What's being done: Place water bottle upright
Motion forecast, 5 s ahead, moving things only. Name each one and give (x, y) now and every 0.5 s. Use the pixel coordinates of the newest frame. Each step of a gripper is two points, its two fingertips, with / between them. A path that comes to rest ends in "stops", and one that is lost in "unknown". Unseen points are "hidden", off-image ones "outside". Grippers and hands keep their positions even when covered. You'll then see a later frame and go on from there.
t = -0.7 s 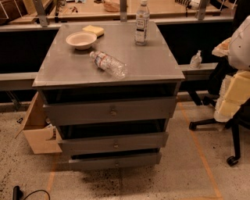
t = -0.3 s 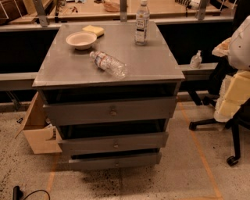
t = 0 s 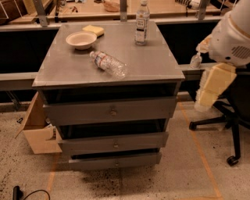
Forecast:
clear water bottle with red-striped label: (110, 65) (110, 65) (110, 65) (110, 65) (110, 65) (110, 65) (110, 65) (110, 65) (112, 64) (111, 60) (113, 50)
robot gripper with yellow fingers: (200, 108)/(198, 49) (163, 88)/(174, 43) (142, 78)/(158, 39) (131, 71)/(147, 36) (120, 68)/(137, 36) (108, 67)/(129, 37) (95, 68)/(120, 43) (91, 69)/(114, 50) (98, 71)/(110, 57) (100, 66)/(108, 55) (100, 55)/(106, 44)

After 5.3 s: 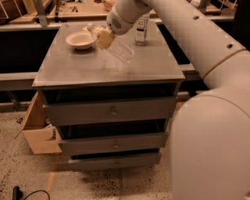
clear water bottle with red-striped label: (113, 44) (115, 45) (117, 45) (118, 44) (116, 44) (116, 45) (116, 48) stops
robot gripper with yellow fingers: (99, 48)/(104, 36) (101, 46)/(104, 35) (104, 45)/(108, 34) (106, 43)/(111, 33) (106, 41)/(112, 32) (106, 43)/(112, 33) (107, 45)/(112, 37) (107, 47)/(113, 38) (107, 51)/(116, 39) (110, 55)/(124, 37) (114, 59)/(131, 35)

